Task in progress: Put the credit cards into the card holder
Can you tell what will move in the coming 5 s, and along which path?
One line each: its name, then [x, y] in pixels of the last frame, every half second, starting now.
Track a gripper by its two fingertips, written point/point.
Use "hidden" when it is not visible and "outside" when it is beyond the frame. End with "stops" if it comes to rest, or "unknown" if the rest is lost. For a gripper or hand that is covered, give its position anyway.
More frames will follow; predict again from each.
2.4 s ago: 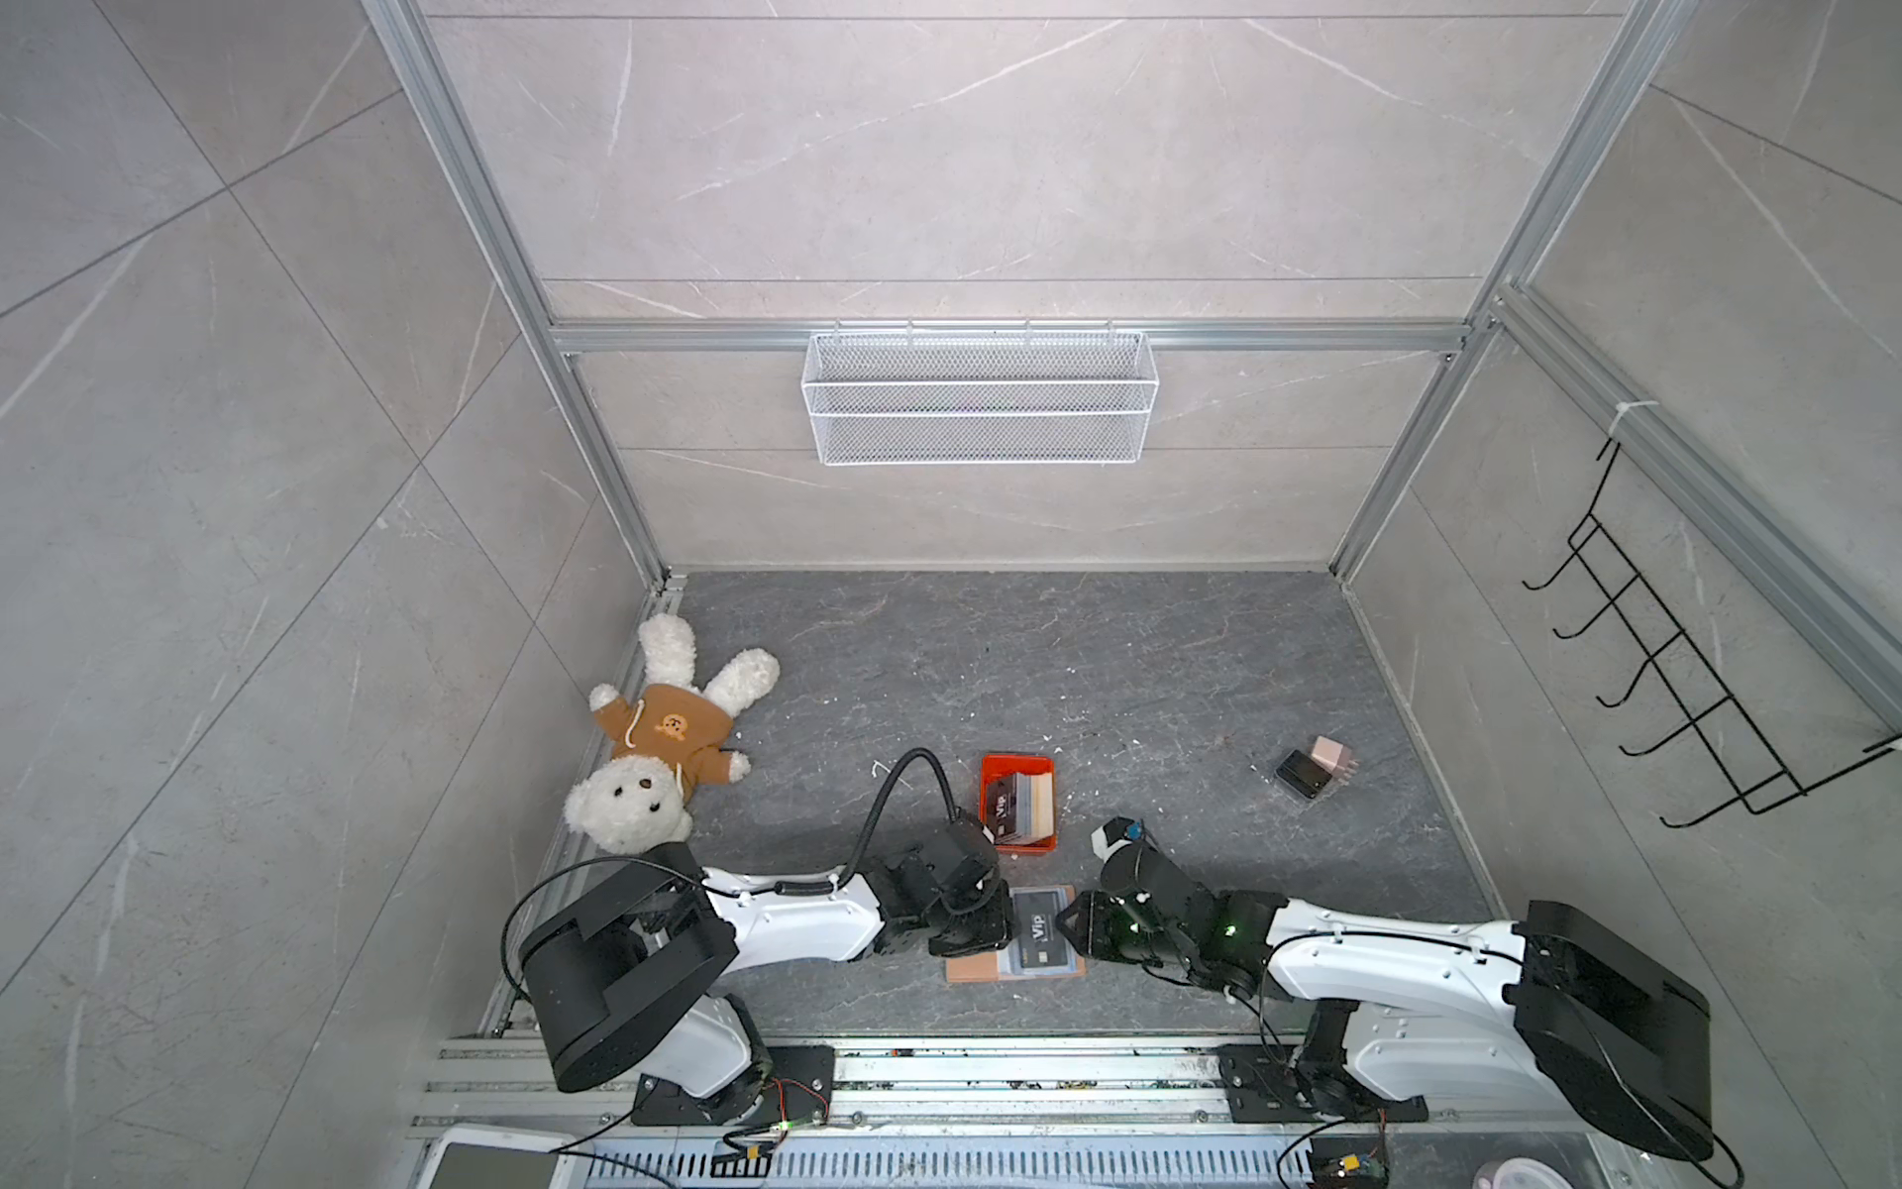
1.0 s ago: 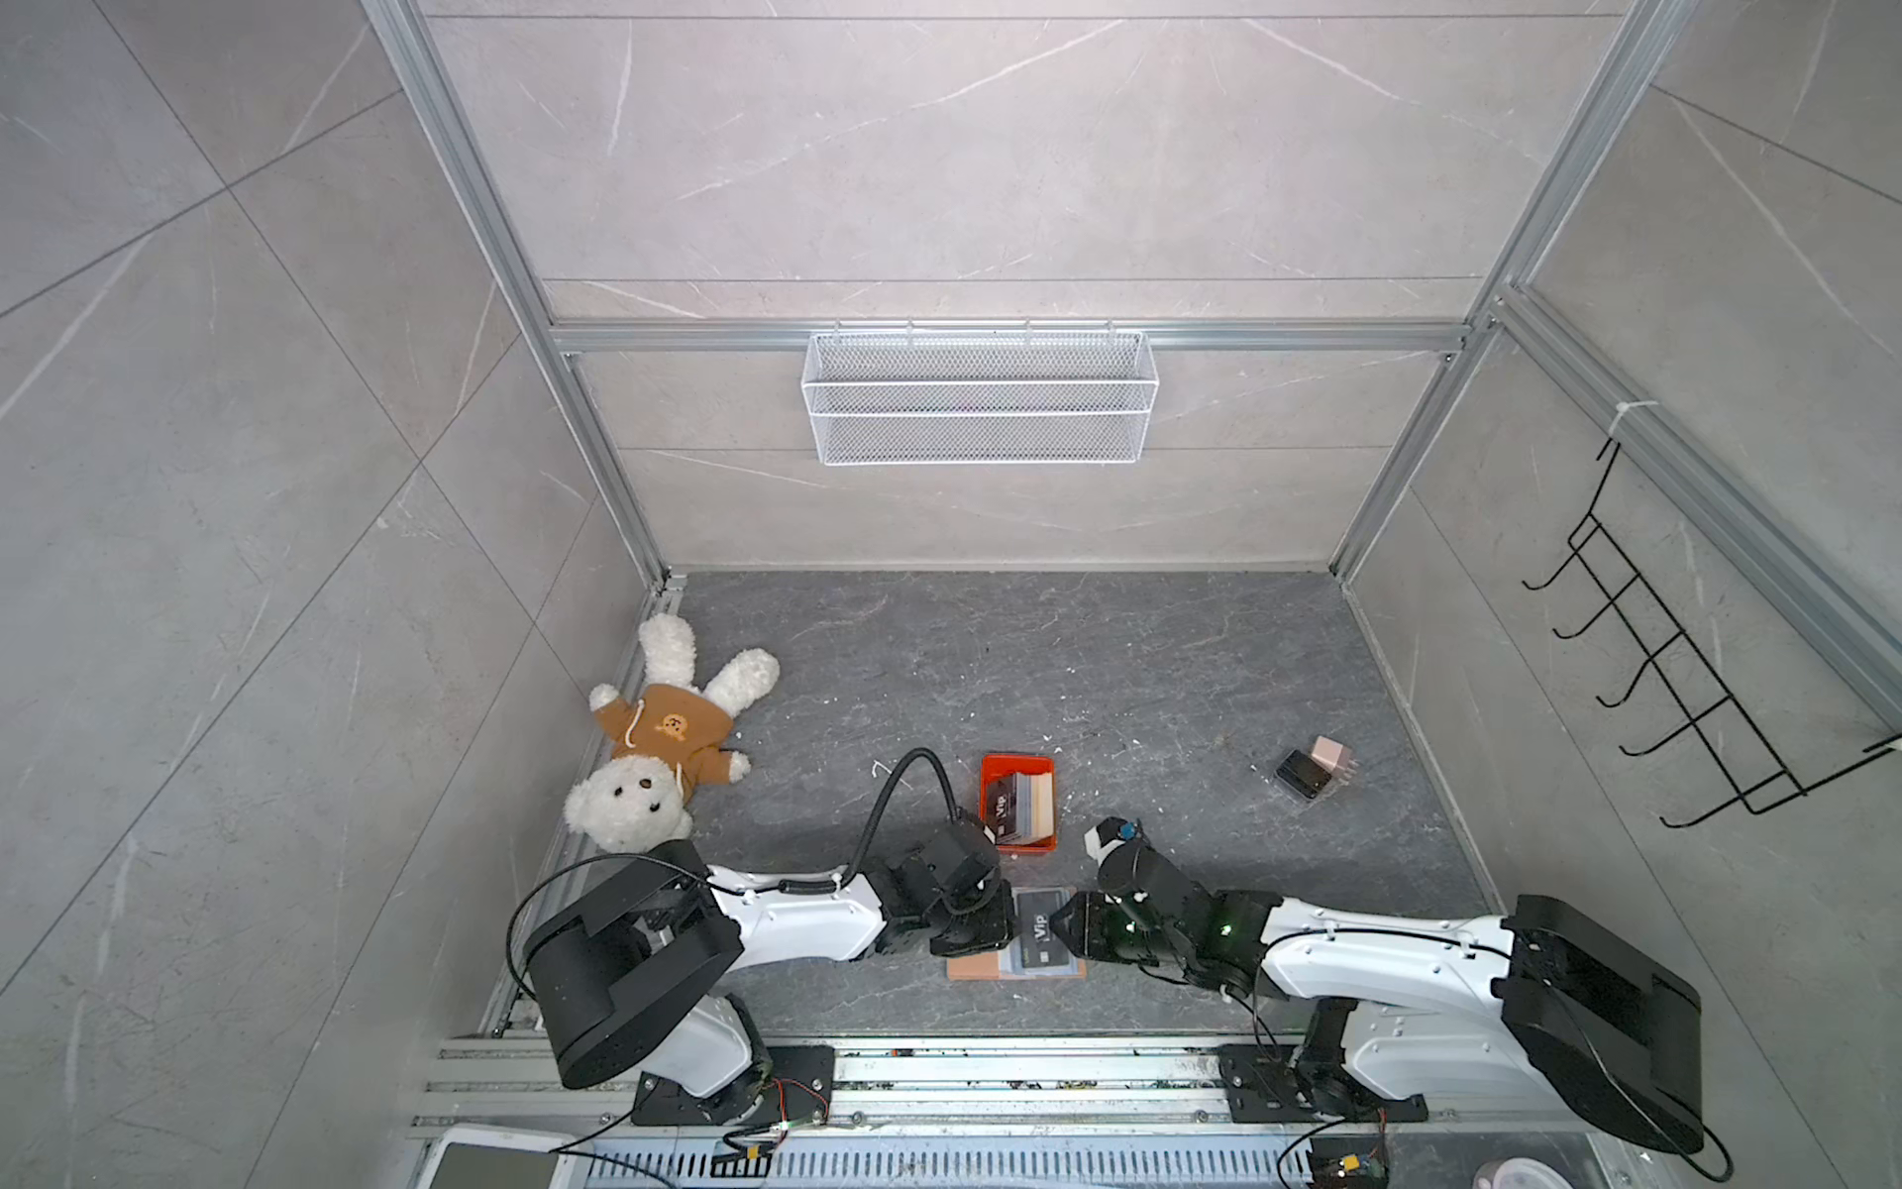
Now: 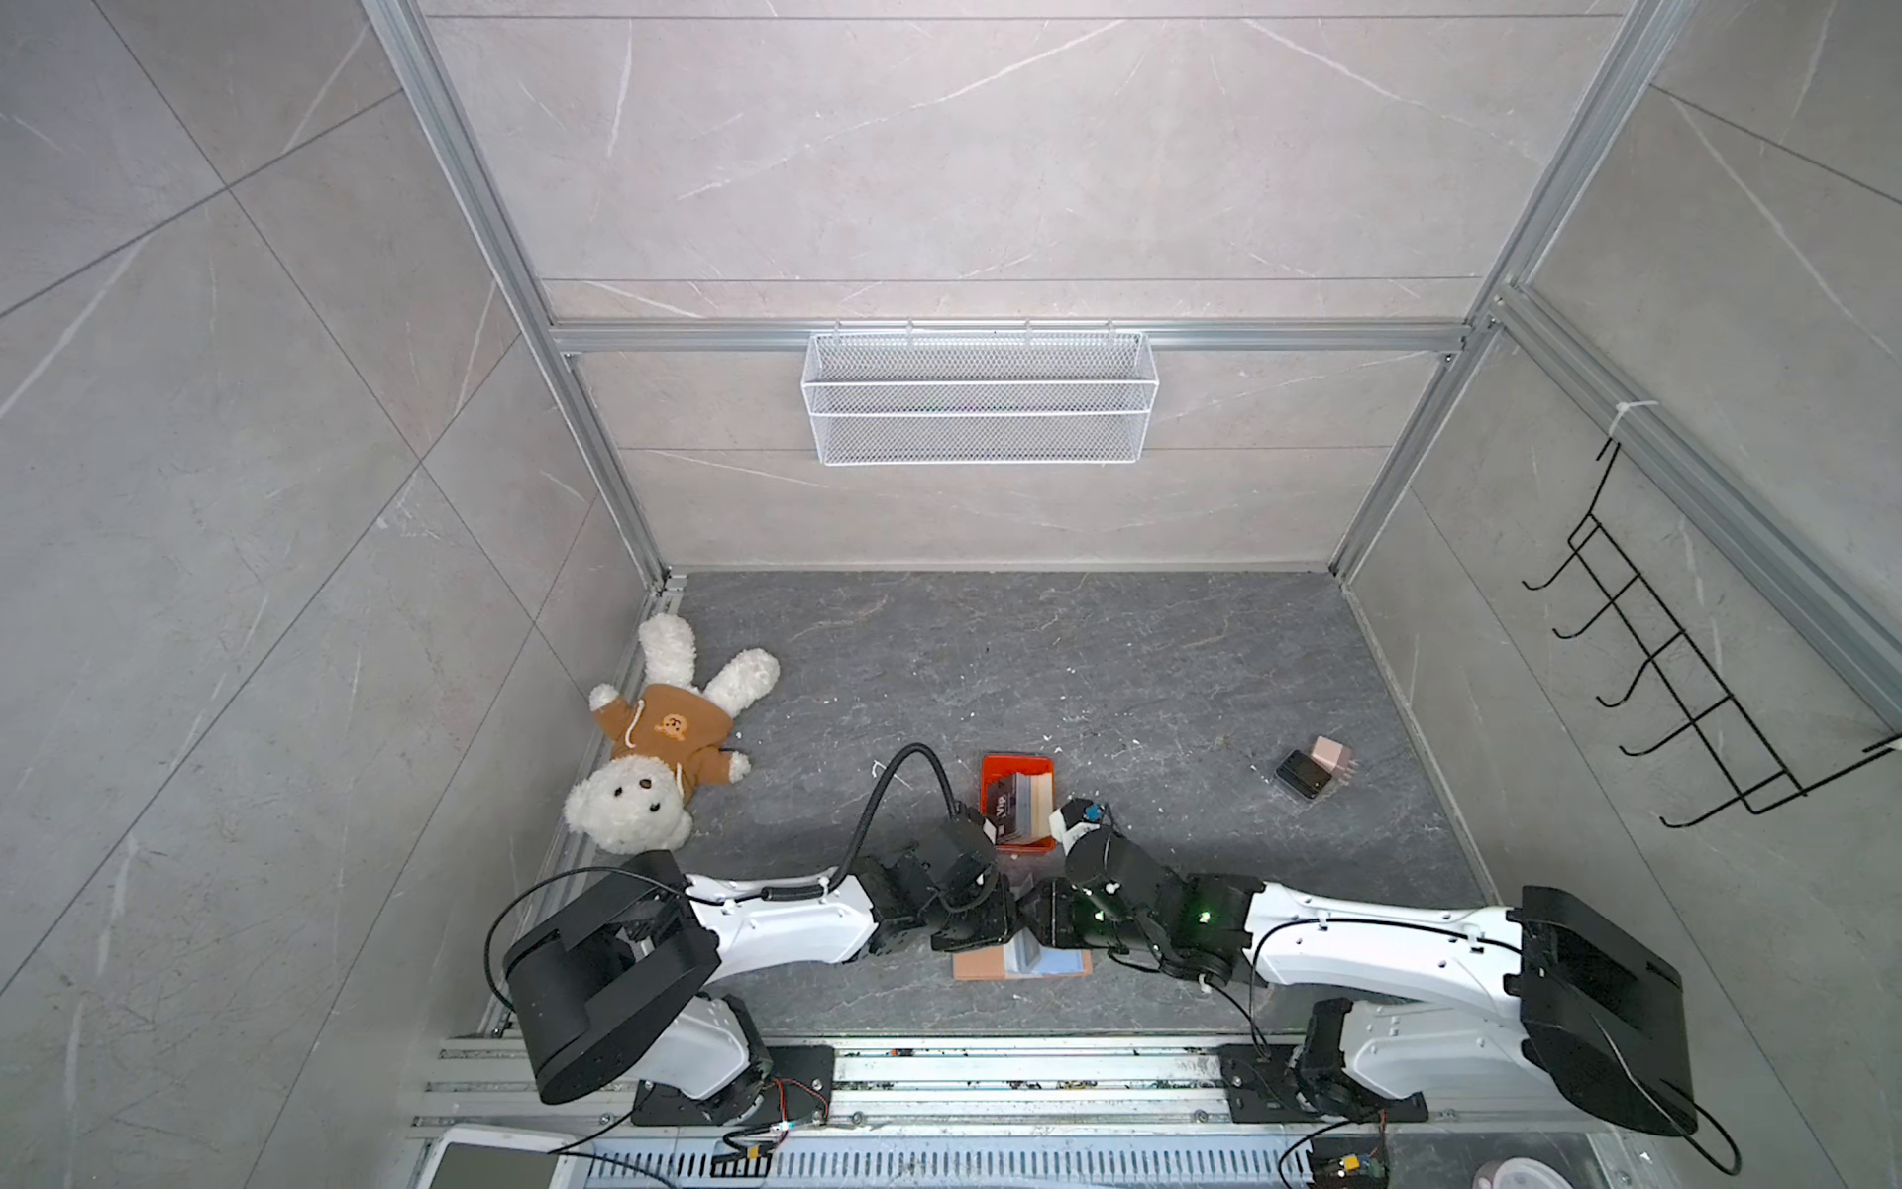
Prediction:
left gripper: [1010, 936]/[1010, 924] [1002, 939]/[1002, 927] [984, 936]/[984, 924] [969, 912]/[969, 902] [951, 886]/[951, 877] [948, 876]/[948, 867] [958, 841]/[958, 832] [977, 806]/[977, 792] [989, 800]/[989, 782] [997, 789]/[997, 771] [1005, 780]/[1005, 762]
right gripper: [1016, 916]/[1016, 904] [1007, 919]/[1007, 907] [990, 921]/[990, 910] [988, 907]/[988, 895] [984, 895]/[984, 883] [974, 910]/[974, 895] [1012, 879]/[1012, 864] [1041, 842]/[1041, 825] [1041, 817]/[1041, 798] [1020, 814]/[1020, 790] [1010, 811]/[1011, 787]

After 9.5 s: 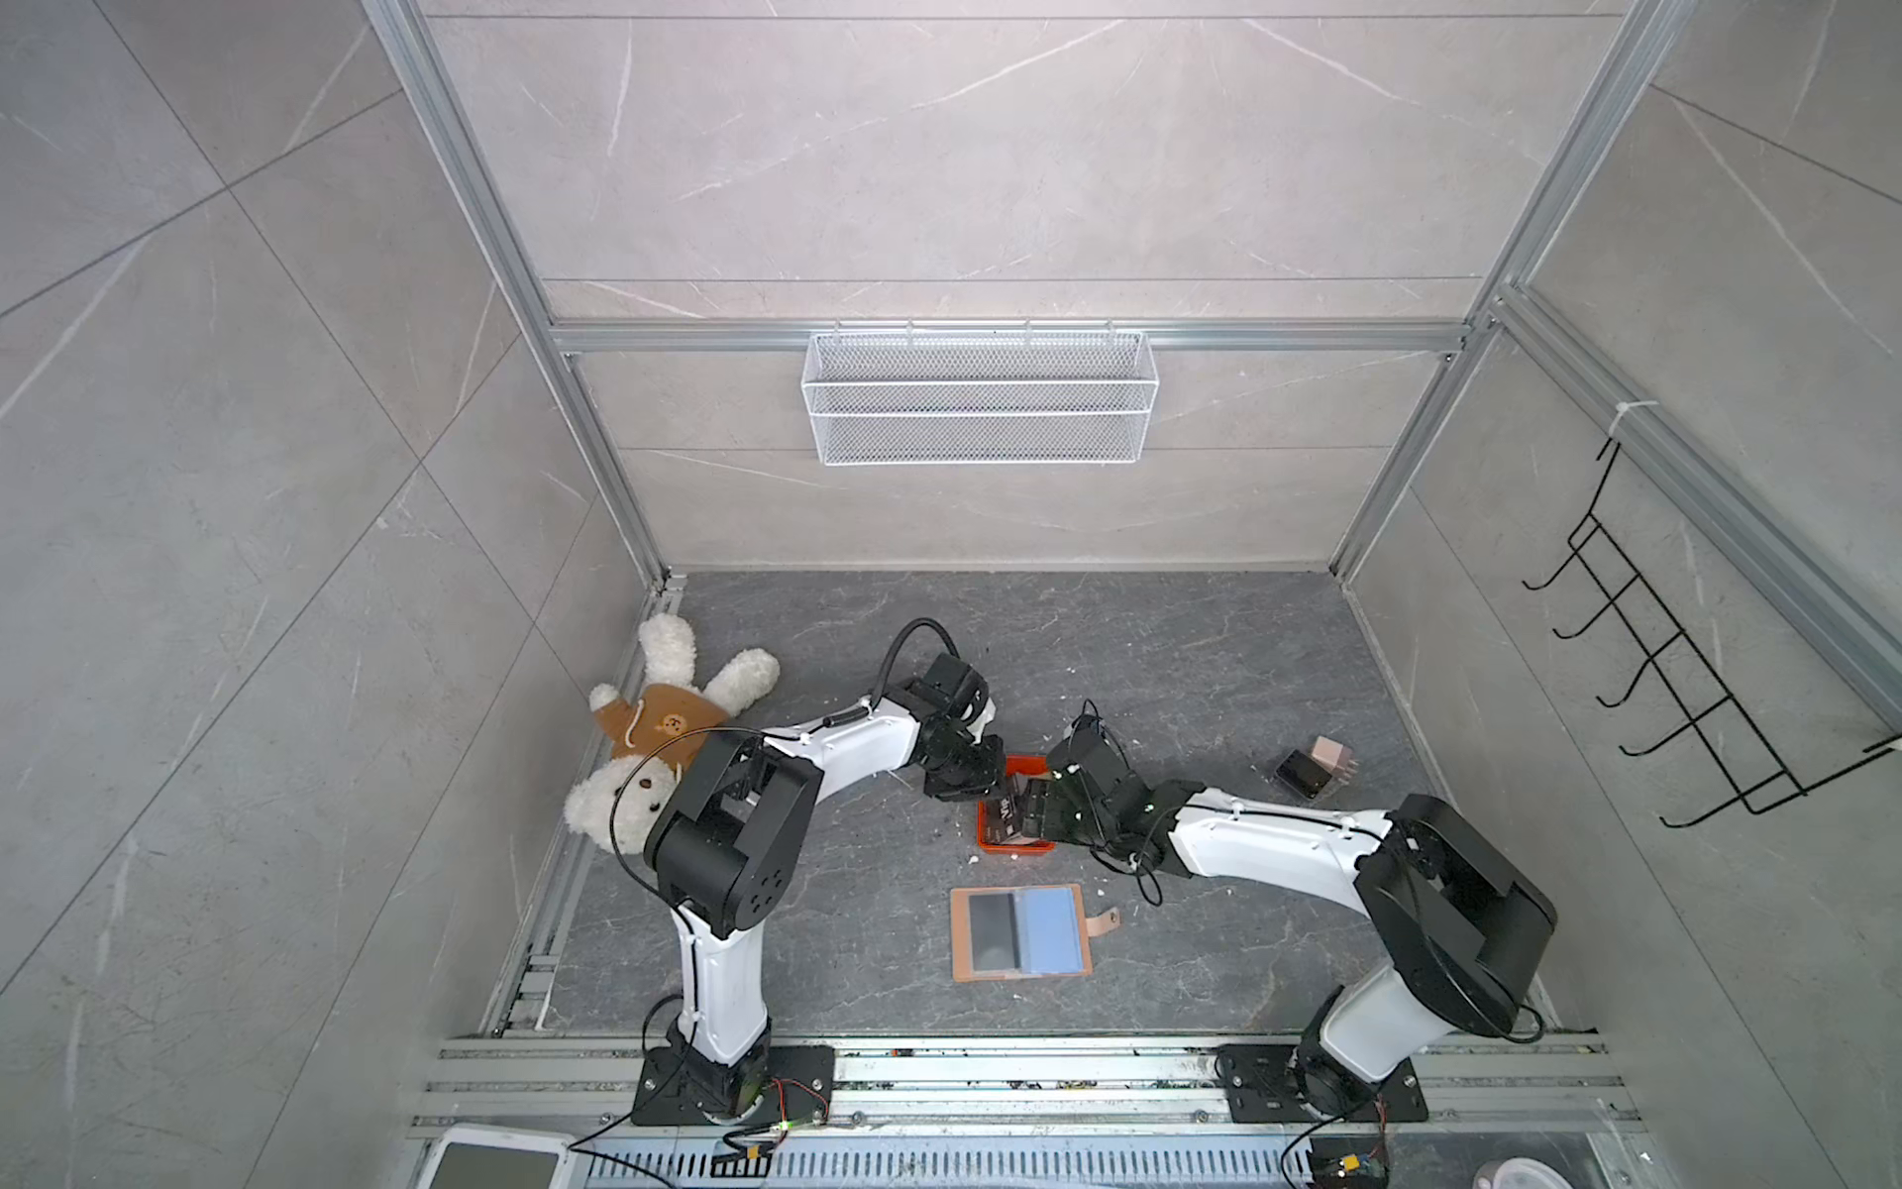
black VIP credit card: [1010, 803] [1016, 806] [1016, 806] [1016, 806] [1016, 806] [1016, 806] [1020, 806] [1038, 798] [1070, 790] [1086, 806] [1078, 822]
left gripper: [996, 794]/[1002, 782] [1002, 797]/[1007, 785] [1002, 797]/[1007, 785] [1002, 797]/[1007, 785] [1002, 797]/[1007, 785] [1003, 797]/[1009, 785] [1006, 797]/[1012, 785] [1007, 795]/[1013, 783] [1017, 788]/[1019, 772] [1022, 819]/[1022, 801] [1025, 852]/[1021, 835]
right gripper: [1013, 814]/[1016, 797] [1022, 809]/[1025, 794] [1018, 813]/[1021, 798] [1014, 814]/[1017, 800] [1011, 816]/[1014, 804] [1012, 817]/[1015, 806] [1017, 817]/[1020, 806] [1037, 810]/[1040, 800] [1074, 806]/[1075, 797] [1095, 822]/[1095, 813] [1095, 836]/[1095, 827]

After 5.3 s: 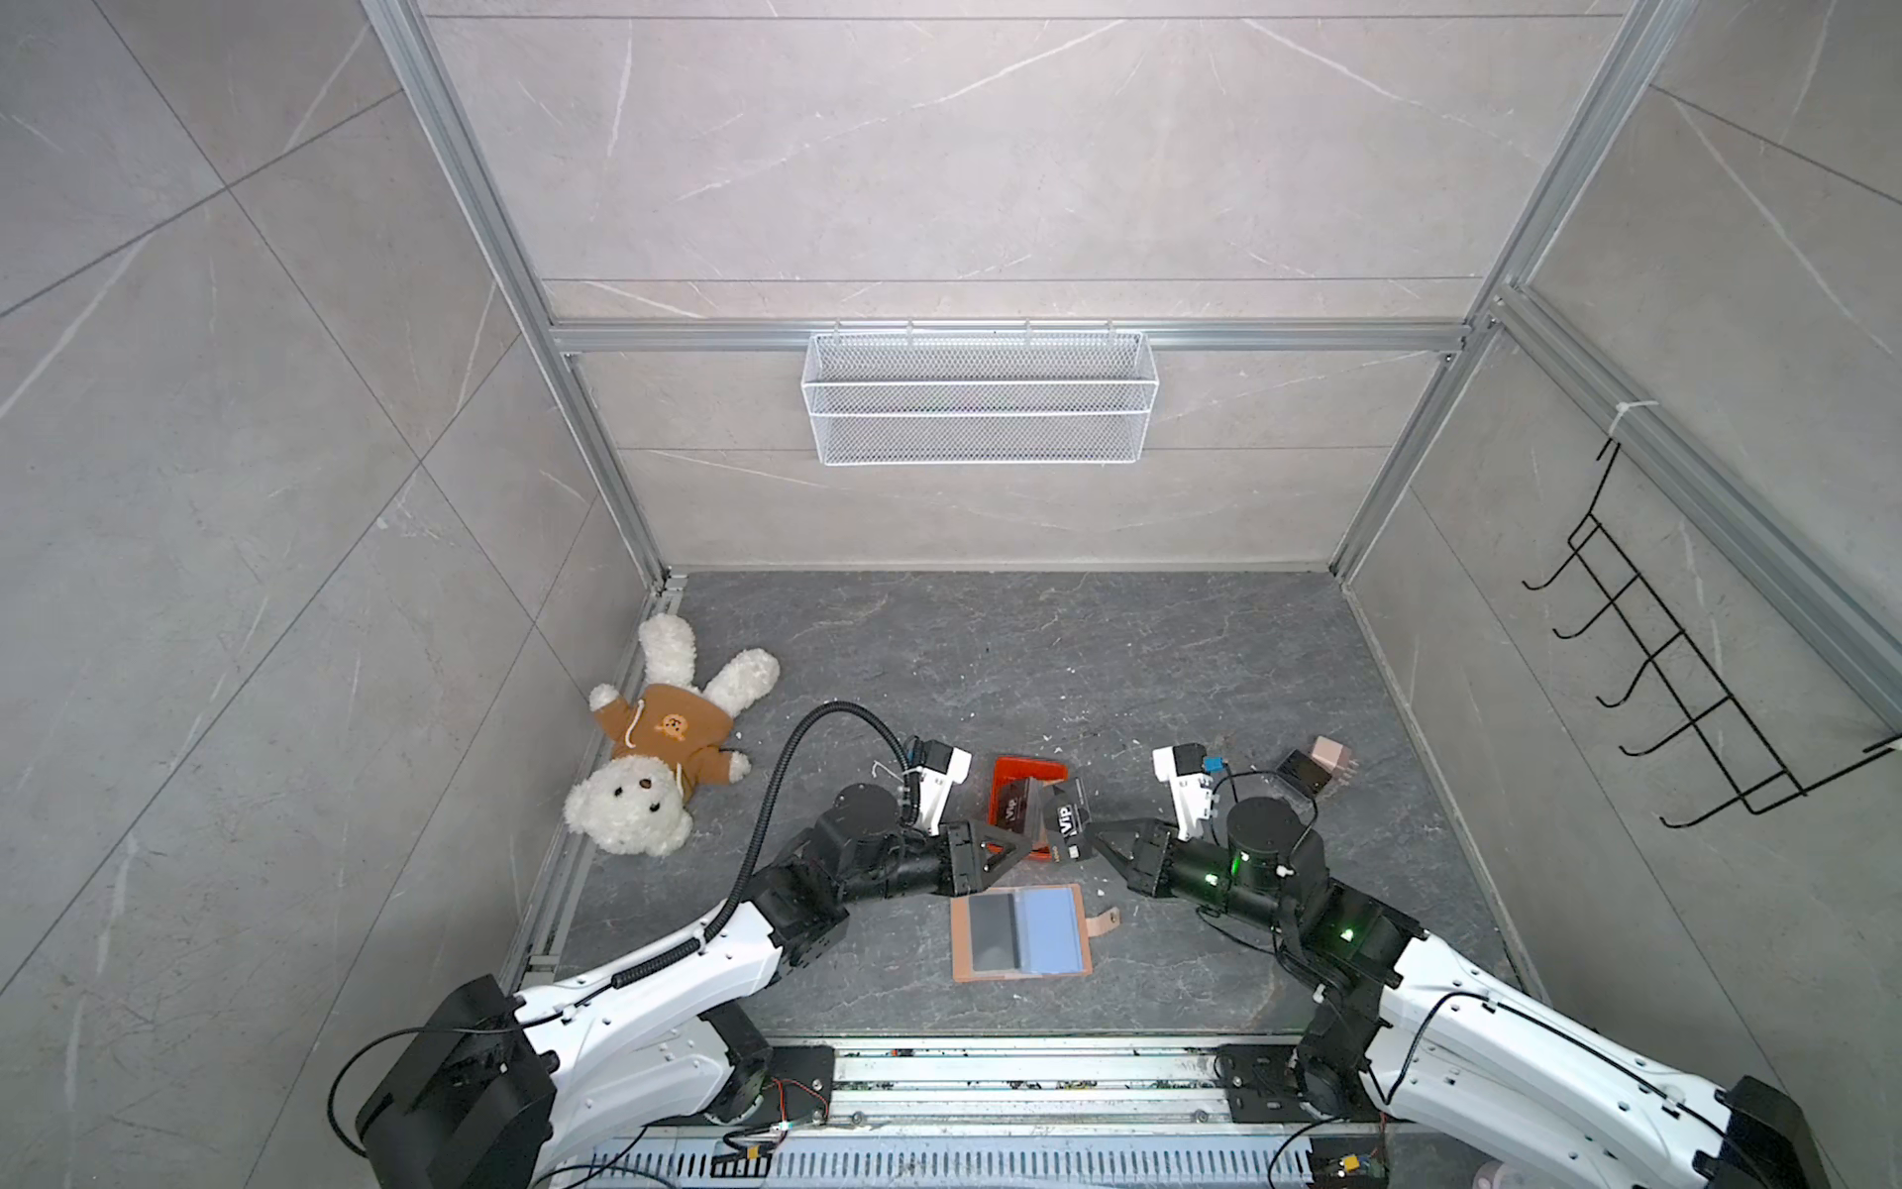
black VIP credit card: [1058, 820] [1052, 815] [1047, 809] [1045, 808] [1043, 814] [1043, 820] [1034, 848] [1016, 888] [1003, 904] stops
left gripper: [1028, 850]/[1019, 835] [1035, 842]/[1028, 828] [1042, 833]/[1036, 821] [1040, 825]/[1038, 817] [1034, 823]/[1034, 814] [1032, 829]/[1032, 820] [1024, 855]/[1024, 847] [1005, 894]/[1005, 885] [991, 910]/[991, 901] stops
right gripper: [1082, 832]/[1082, 823] [1078, 828]/[1078, 819] [1073, 824]/[1073, 815] [1072, 826]/[1076, 813] [1070, 832]/[1076, 817] [1073, 839]/[1079, 825] [1085, 860]/[1087, 849] [1080, 892]/[1080, 883] [1082, 916]/[1082, 904] [1085, 935]/[1085, 923] [1083, 944]/[1083, 933]

